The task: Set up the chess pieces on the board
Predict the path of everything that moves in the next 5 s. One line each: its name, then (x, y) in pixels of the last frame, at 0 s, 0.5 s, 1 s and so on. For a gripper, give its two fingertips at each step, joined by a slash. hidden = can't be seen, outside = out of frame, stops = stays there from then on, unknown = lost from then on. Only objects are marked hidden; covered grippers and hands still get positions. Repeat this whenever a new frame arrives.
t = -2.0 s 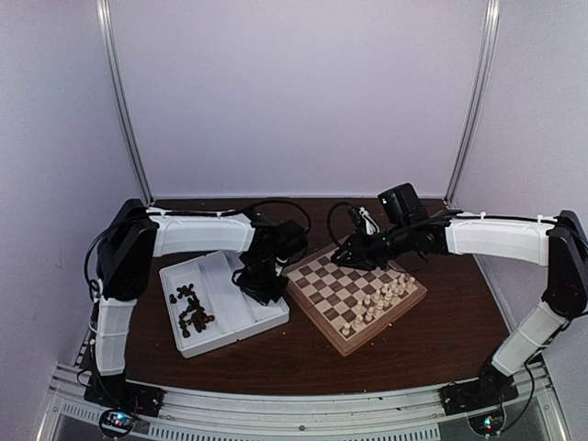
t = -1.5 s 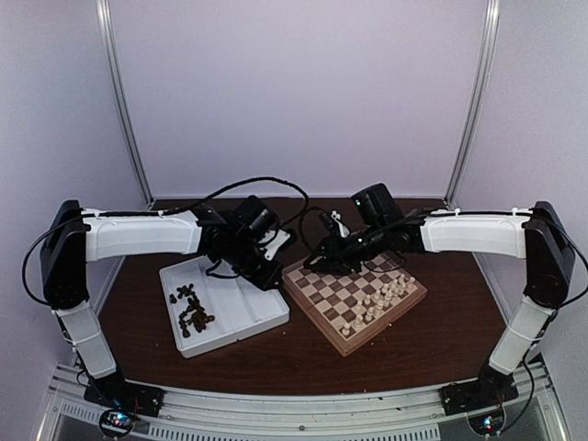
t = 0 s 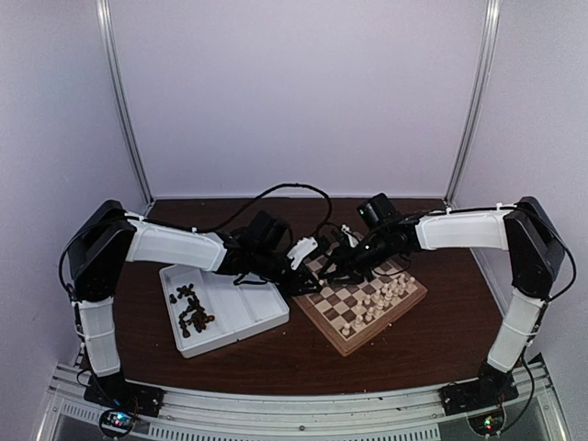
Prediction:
white pawn: (323, 283) (323, 287) (324, 296) (326, 296) (330, 294) (340, 293) (344, 290) (350, 291) hidden hidden hidden
robot's left gripper: (319, 287)/(320, 290) (320, 289)/(321, 291) (319, 294)/(321, 297) (321, 293)/(322, 296) (319, 290)/(324, 298) (308, 277)/(316, 291) (273, 261)/(287, 277) (246, 259)/(262, 271) (238, 262)/(255, 274) stops
robot's right gripper: (319, 277)/(327, 282) (317, 282)/(323, 286) (317, 290)/(322, 293) (320, 290)/(323, 291) (328, 289)/(330, 289) (342, 288)/(344, 288) (346, 285)/(348, 285) (346, 289)/(348, 288) (341, 302)/(343, 301) stops

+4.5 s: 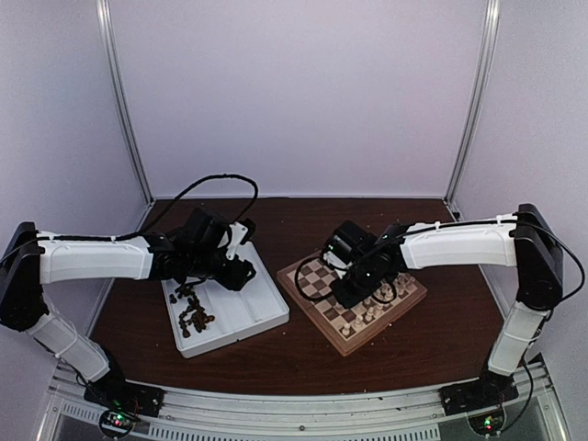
robot's left gripper: (236, 263)/(254, 273) (236, 263)/(253, 274) (236, 263)/(254, 274) (235, 265)/(253, 276) (235, 265)/(253, 276) (235, 265)/(253, 276) (236, 266)/(253, 277) (236, 266)/(254, 277) (236, 267)/(254, 277) (233, 269)/(250, 280) (243, 272)/(256, 284)
robot's right gripper: (339, 301)/(345, 298) (337, 301)/(344, 297) (335, 306)/(342, 300) (331, 304)/(341, 297) (337, 303)/(341, 301) (341, 305)/(344, 303) (344, 309)/(347, 307) (347, 313)/(350, 311) (346, 315)/(352, 310) (330, 293)/(339, 286) (328, 237)/(340, 232)

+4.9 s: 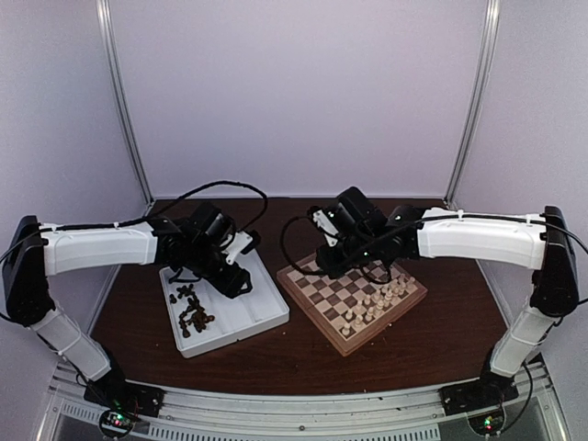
white pawn: hidden hidden hidden hidden hidden (265, 317) (265, 317) (265, 317) (265, 316) (259, 295) (257, 282)
robot's left gripper: (236, 277)/(250, 289) (238, 282)/(251, 294) (257, 312)/(265, 319) (261, 322)/(267, 328) (270, 309)/(278, 314) (260, 311)/(268, 317) (264, 312)/(274, 316) (260, 314)/(272, 319) (261, 318)/(266, 319) (265, 289)/(270, 291) (252, 284)/(256, 286)
robot's right gripper: (319, 262)/(329, 256) (345, 198)/(363, 192) (356, 199)/(374, 194) (357, 204)/(375, 198) (355, 205)/(373, 199) (358, 220)/(376, 214) (358, 224)/(374, 217) (358, 223)/(375, 215) (360, 226)/(376, 217) (357, 223)/(374, 215) (332, 232)/(349, 228)

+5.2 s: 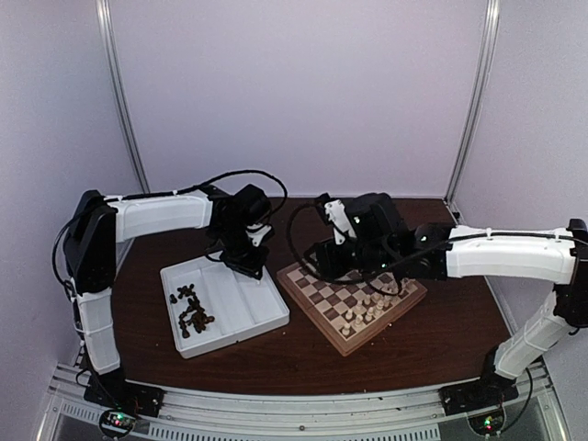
white pawn: (258, 281) (259, 271) hidden hidden hidden hidden (295, 259) hidden hidden hidden hidden
robot's left gripper: (255, 276)/(260, 278) (258, 272)/(263, 272) (255, 273)/(259, 272) (258, 271)/(262, 270) (262, 271)/(265, 270) (261, 271)/(266, 269) (241, 244)/(257, 239) (202, 249)/(220, 250) (194, 245)/(214, 246) stops
robot's right gripper: (306, 254)/(322, 248) (273, 279)/(287, 274) (260, 277)/(270, 274) (257, 275)/(267, 273) (260, 275)/(265, 274) (262, 275)/(265, 274) (283, 264)/(285, 264) (327, 287)/(329, 285) (338, 319)/(339, 317) stops

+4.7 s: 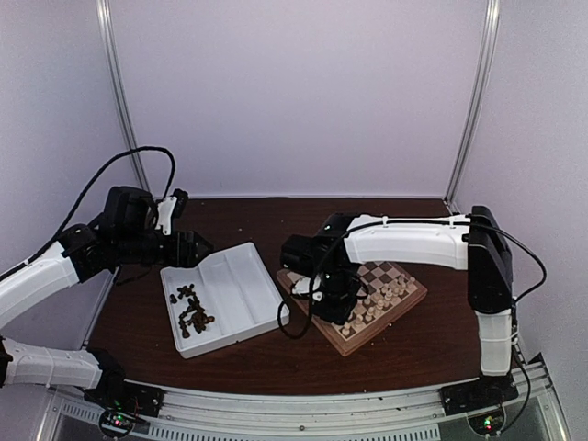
robot's left gripper: (192, 247)/(212, 248) (195, 249)/(215, 251) (196, 251)/(216, 253) (196, 251)/(216, 253) (196, 251)/(216, 253) (195, 252)/(215, 254) (162, 265)/(190, 268) (140, 295)/(166, 287) (141, 313)/(162, 300) (140, 316)/(161, 302) (134, 314)/(154, 298)
robot's right gripper: (339, 321)/(340, 319) (341, 320)/(342, 317) (342, 320)/(343, 318) (341, 323)/(344, 318) (337, 320)/(341, 312) (325, 294)/(333, 282) (367, 250)/(401, 237) (435, 260)/(457, 267) (429, 274)/(443, 283) (417, 273)/(428, 282) (416, 281)/(418, 284)

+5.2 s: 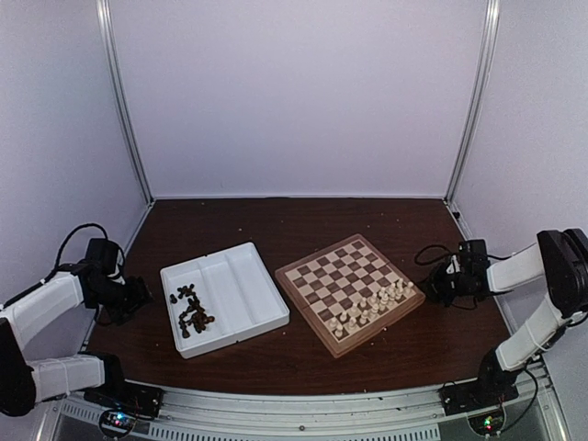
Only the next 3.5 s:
white pawn: (344, 316) (319, 320) stops
white pawn: (334, 322) (307, 324) stops
robot's left gripper: (134, 314)/(154, 298) (140, 317)/(155, 303) (154, 304)/(165, 292) (154, 294)/(168, 281) (120, 267)/(148, 254) (128, 259)/(158, 257) (136, 256)/(165, 257) (141, 253)/(169, 257)
robot's right gripper: (415, 284)/(417, 287) (399, 291)/(401, 295) (425, 256)/(434, 264) (440, 241)/(463, 251) (444, 239)/(475, 243) (436, 250)/(467, 249) (436, 238)/(465, 238) (434, 239)/(464, 237)

